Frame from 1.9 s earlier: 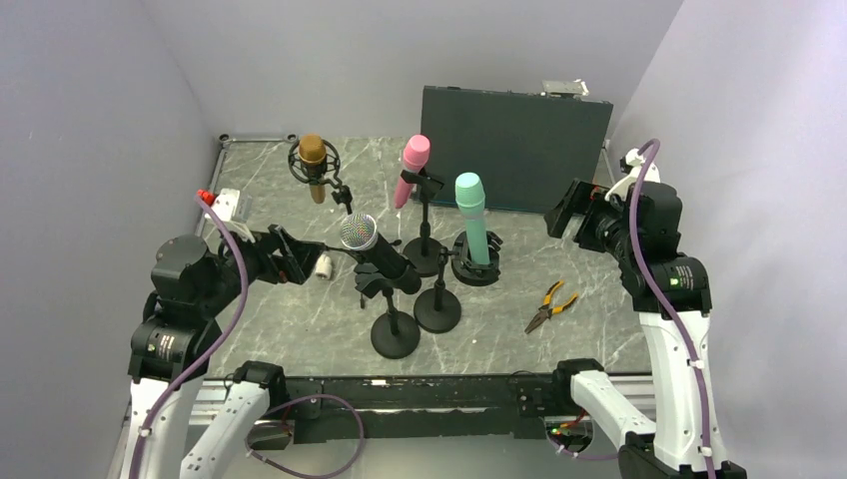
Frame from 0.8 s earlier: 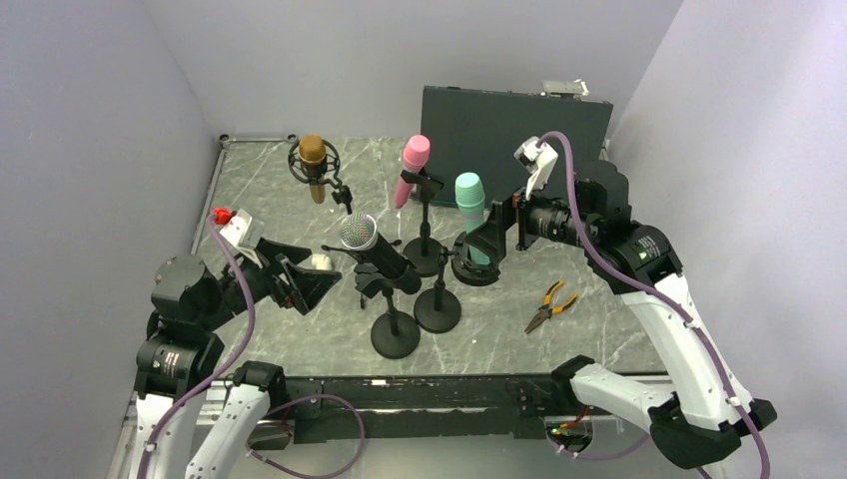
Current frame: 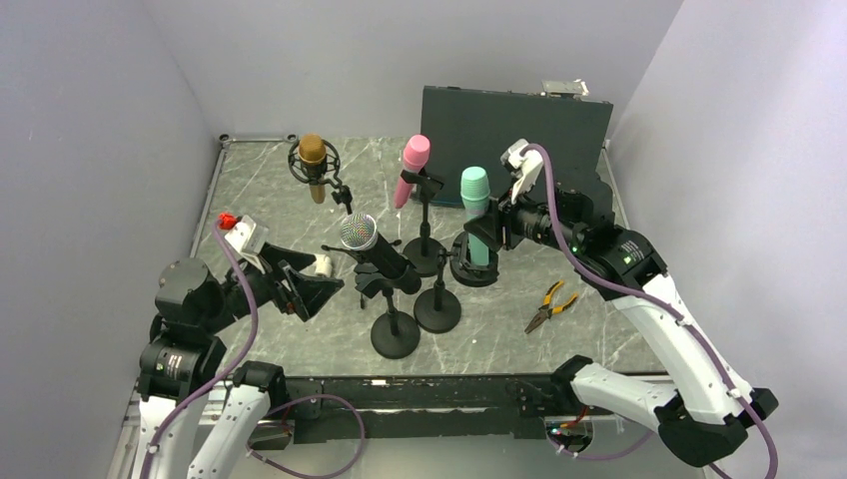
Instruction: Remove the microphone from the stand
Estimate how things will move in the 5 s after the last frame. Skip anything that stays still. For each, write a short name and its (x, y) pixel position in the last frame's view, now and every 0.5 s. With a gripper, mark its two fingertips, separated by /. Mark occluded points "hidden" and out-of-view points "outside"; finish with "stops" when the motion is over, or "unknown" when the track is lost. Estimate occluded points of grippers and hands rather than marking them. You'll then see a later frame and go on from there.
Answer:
mint green microphone: (476, 214) (486, 189) (550, 171) (563, 211) (541, 256) (538, 269) (541, 278) stops
robot's right gripper: (466, 224)/(477, 214) (474, 193)/(486, 184) (544, 157)/(563, 156) (573, 205)/(588, 210) (536, 242)/(547, 250) (533, 261)/(544, 268) (529, 265)/(550, 277) (532, 255)/(564, 272) (508, 218)/(546, 227) (488, 229)/(518, 215) (446, 242)/(473, 218)

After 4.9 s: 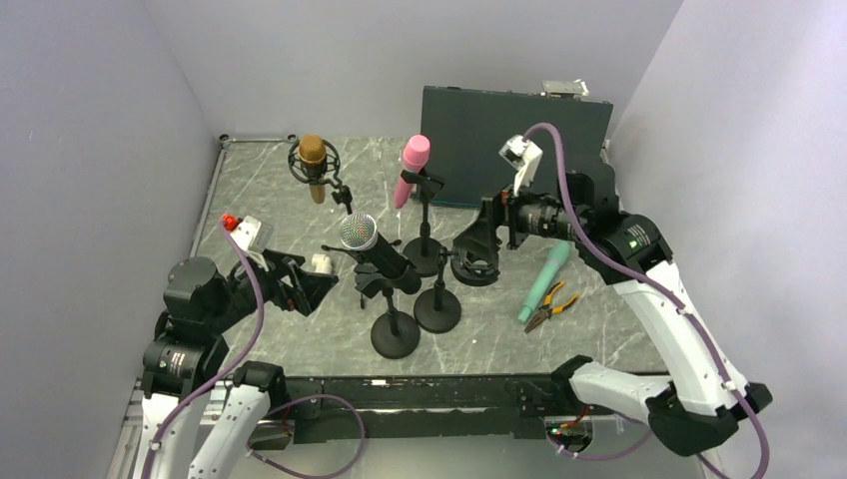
robot's left gripper: (305, 259)/(336, 276) (304, 259)/(336, 277) (303, 262)/(335, 279) (303, 262)/(335, 279) (303, 262)/(335, 279) (304, 264)/(336, 281) (304, 265)/(336, 281) (309, 263)/(339, 281) (323, 265)/(346, 293) (338, 267)/(354, 299) (348, 269)/(362, 301)
robot's right gripper: (454, 240)/(480, 219) (441, 252)/(460, 230) (432, 263)/(446, 243) (436, 264)/(448, 247) (434, 264)/(443, 251) (433, 279)/(442, 267) (428, 287)/(454, 262) (445, 261)/(480, 233) (410, 286)/(429, 248) (375, 282)/(394, 240) (367, 273)/(388, 236)

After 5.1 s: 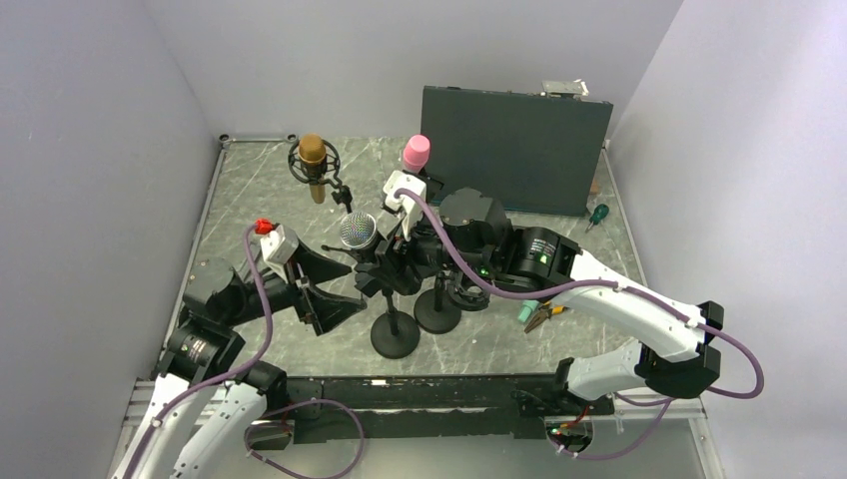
robot's left gripper: (351, 269)/(365, 301) (354, 259)/(372, 296) (372, 254)/(384, 297) (376, 262)/(383, 286) (373, 263)/(381, 287) (369, 261)/(382, 299) (374, 270)/(381, 292) (369, 269)/(380, 298) (361, 264)/(379, 300) (364, 259)/(378, 302) (370, 270)/(377, 294)
robot's right gripper: (368, 269)/(387, 238) (371, 264)/(382, 244) (371, 265)/(381, 245) (370, 267)/(379, 247) stops

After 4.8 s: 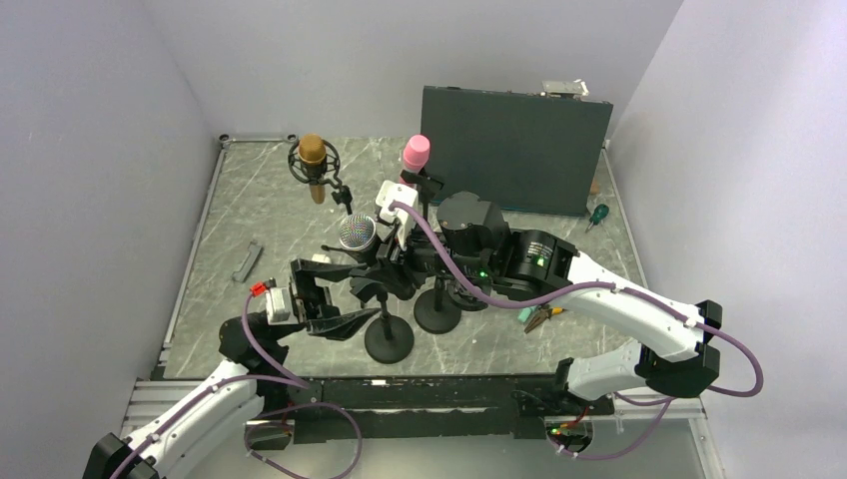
black microphone with silver grille: (377, 253) (375, 253) (374, 252) (374, 255) (373, 258) (371, 258) (375, 215) (479, 186) (540, 234) (530, 267) (523, 270)
robot's left gripper: (368, 266)/(380, 306) (369, 269)/(377, 293) (368, 268)/(376, 291) (361, 257)/(377, 297) (364, 258)/(379, 299) (367, 277)/(371, 289) (362, 271)/(370, 289) (363, 266)/(372, 288) (364, 264)/(374, 286) (363, 262)/(381, 297) (343, 260)/(364, 300)
robot's right gripper: (366, 273)/(375, 252) (366, 272)/(375, 252) (364, 271)/(371, 251) (364, 276)/(371, 255) (364, 277)/(371, 256) (362, 277)/(368, 256) (345, 248)/(352, 225) (454, 171)/(476, 162) (563, 212)/(580, 220) (518, 259)/(531, 267) (519, 262)/(532, 271)

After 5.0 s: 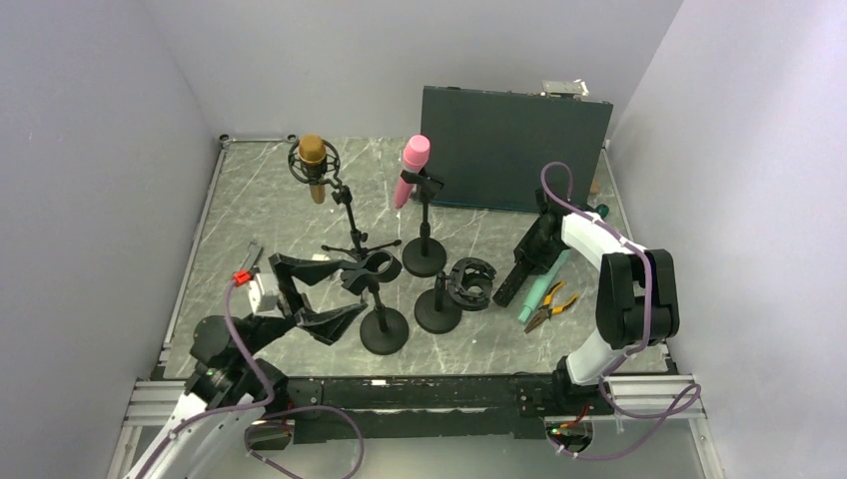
mint green microphone: (547, 281) (551, 282) (553, 282) (549, 280) (543, 277) (535, 273) (526, 269) (519, 265) (512, 260) (506, 254) (498, 251)
black microphone with silver grille: (523, 270) (523, 275) (519, 274) (513, 270) (508, 266) (504, 265) (502, 265) (497, 261) (488, 255) (477, 249) (465, 245)
robot's left gripper: (345, 261)/(366, 300) (288, 250)/(318, 292) (318, 233)/(349, 256) (351, 231)/(366, 247) (367, 244)/(376, 257) (372, 263)/(377, 270) (370, 267)/(384, 284) (349, 239)/(377, 266) (299, 244)/(335, 263) (291, 236)/(331, 250) (297, 243)/(335, 254)
robot's right gripper: (519, 262)/(531, 271) (520, 272)/(534, 282) (513, 258)/(544, 279) (518, 243)/(550, 263) (521, 232)/(554, 251) (523, 225)/(556, 244) (517, 221)/(551, 238) (487, 220)/(523, 229) (457, 202)/(494, 205) (433, 176)/(470, 176) (407, 171)/(447, 168)

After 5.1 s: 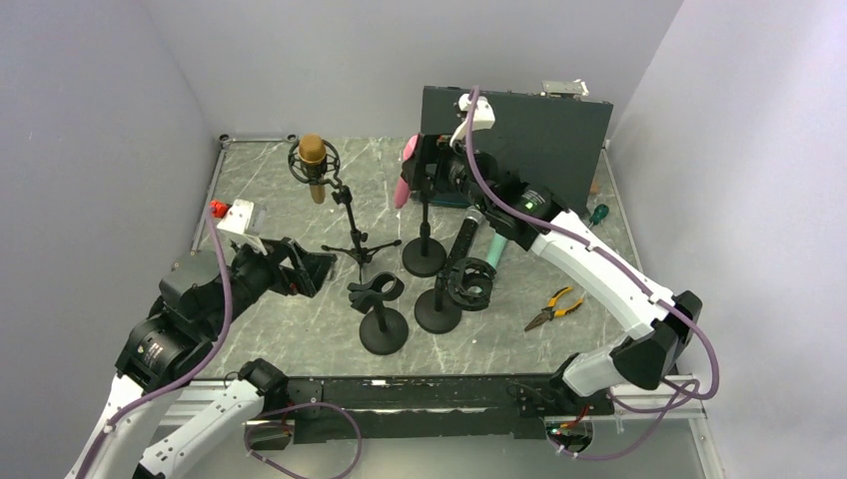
pink microphone: (412, 171) (410, 171) (404, 173) (401, 177) (400, 194) stops
tall black stand with small clip: (423, 229) (423, 229) (422, 229) (418, 229) (416, 244) stops
robot's left gripper: (296, 244)/(334, 254) (298, 247)/(336, 257) (301, 247)/(338, 257) (310, 247)/(345, 257) (326, 228)/(361, 241) (349, 219)/(379, 233) (363, 196)/(393, 216) (379, 165)/(410, 189) (387, 156)/(416, 180) (401, 163)/(421, 180) (406, 166)/(421, 179)
robot's right gripper: (405, 164)/(444, 162) (400, 158)/(431, 154) (397, 163)/(417, 157) (396, 168)/(412, 160) (401, 183)/(414, 174) (400, 192)/(412, 181) (415, 211)/(442, 189) (425, 220)/(450, 198) (421, 221)/(437, 194) (416, 223)/(427, 200) (414, 212)/(426, 187)

